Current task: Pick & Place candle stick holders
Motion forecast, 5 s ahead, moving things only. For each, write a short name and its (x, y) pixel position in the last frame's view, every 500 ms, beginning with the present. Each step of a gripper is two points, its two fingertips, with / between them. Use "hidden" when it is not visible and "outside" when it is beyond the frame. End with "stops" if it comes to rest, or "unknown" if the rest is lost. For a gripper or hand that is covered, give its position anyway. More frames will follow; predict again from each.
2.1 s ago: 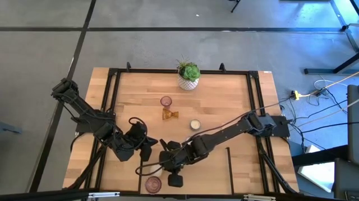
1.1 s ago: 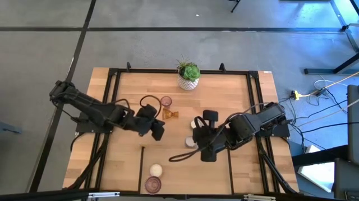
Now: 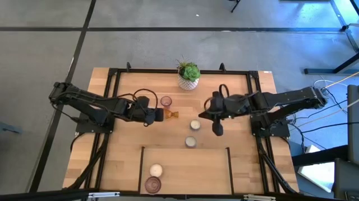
robot's left gripper: (156, 114)/(156, 114) (152, 106)/(152, 106) (159, 109)/(159, 109) (169, 113)/(169, 113) (171, 117)/(171, 117) (168, 111)/(168, 111) (160, 98)/(160, 98) (157, 95)/(160, 95) (161, 100)/(165, 100) (160, 100)/(164, 100) (155, 101)/(159, 102)

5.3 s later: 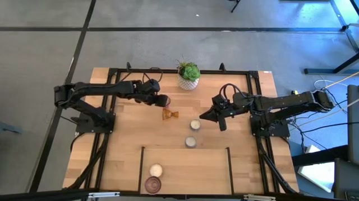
amber glass candle holder: (170, 114) (170, 114) (170, 114) (170, 114) (170, 114) (170, 114) (170, 116) (170, 117) (171, 121) (172, 139) (174, 152)
robot's left gripper: (158, 103)/(162, 104) (159, 114)/(163, 116) (161, 115)/(165, 116) (162, 113)/(166, 115) (162, 113)/(166, 114) (164, 114)/(167, 115) (166, 117)/(168, 117) (171, 120)/(171, 120) (166, 121)/(167, 121) (171, 140)/(171, 140) (165, 152)/(165, 152)

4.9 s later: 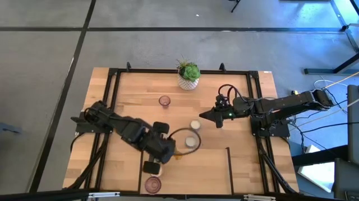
amber glass candle holder: (173, 152) (172, 151) (173, 152) (173, 150) (178, 129) (191, 113) (197, 115) (169, 102) (157, 111) (155, 116) (160, 131)
robot's left gripper: (165, 151)/(165, 152) (164, 154)/(164, 155) (166, 155)/(165, 155) (167, 152)/(167, 152) (171, 140)/(171, 140) (179, 113)/(179, 114) (196, 125)/(196, 126) (167, 110)/(167, 111) (151, 115)/(151, 116) (147, 119)/(147, 120) (152, 134)/(152, 135)
robot's right gripper: (199, 116)/(199, 116) (196, 125)/(196, 125) (190, 138)/(190, 136) (187, 139)/(187, 137) (187, 139)/(187, 136) (187, 139)/(187, 136) (187, 142)/(187, 139) (187, 142)/(188, 139) (187, 141)/(187, 138) (187, 138)/(187, 135) (187, 137)/(188, 134)

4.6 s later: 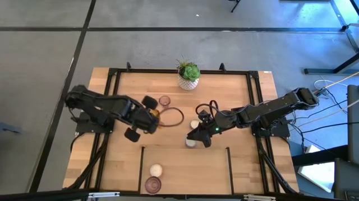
amber glass candle holder: (155, 117) (162, 135) (164, 145) (163, 149) (163, 149) (165, 152) (165, 152) (166, 154) stops
robot's left gripper: (149, 121)/(148, 122) (155, 136)/(154, 136) (158, 144)/(157, 144) (157, 149)/(157, 149) (157, 149)/(157, 149) (159, 151)/(158, 151) (160, 151)/(158, 152) (161, 153)/(160, 153) (162, 152)/(160, 153) (164, 151)/(161, 153) (164, 155)/(160, 156)

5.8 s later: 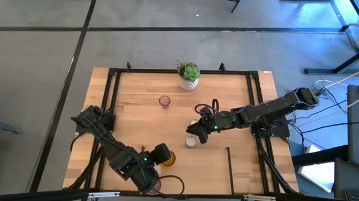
robot's left gripper: (162, 157)/(158, 158) (163, 155)/(159, 157) (162, 140)/(161, 144) (161, 128)/(161, 128) (148, 141)/(148, 141) (154, 146)/(154, 146) (158, 139)/(158, 139) (157, 140)/(157, 140) (157, 146)/(157, 146) (163, 146)/(163, 146) (168, 150)/(168, 150)
robot's right gripper: (186, 131)/(187, 128) (186, 130)/(187, 128) (186, 131)/(187, 129) (187, 137)/(188, 135) (189, 139)/(189, 139) (197, 157)/(197, 157) (197, 153)/(197, 153) (204, 152)/(204, 152) (203, 151)/(203, 151) (199, 154)/(199, 154) (202, 158)/(202, 158)

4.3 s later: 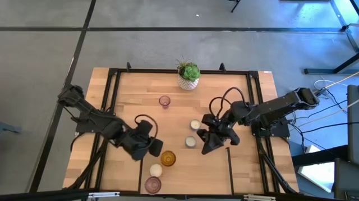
amber glass candle holder: (168, 158) (168, 159) (169, 160) (171, 162) (171, 164) (172, 166) (174, 170) (177, 174) (177, 177) (177, 180) (177, 181)
robot's left gripper: (159, 144)/(159, 144) (167, 148)/(167, 148) (167, 153)/(167, 153) (168, 155)/(168, 155) (169, 155)/(169, 155) (168, 159)/(168, 159) (172, 165)/(172, 165) (178, 166)/(178, 166) (176, 170)/(176, 170) (174, 174)/(174, 174) (173, 175)/(173, 175)
robot's right gripper: (202, 153)/(202, 153) (201, 157)/(201, 157) (202, 159)/(202, 159) (202, 159)/(202, 159) (202, 159)/(202, 159) (202, 159)/(202, 159) (202, 159)/(202, 159) (203, 161)/(203, 160) stops

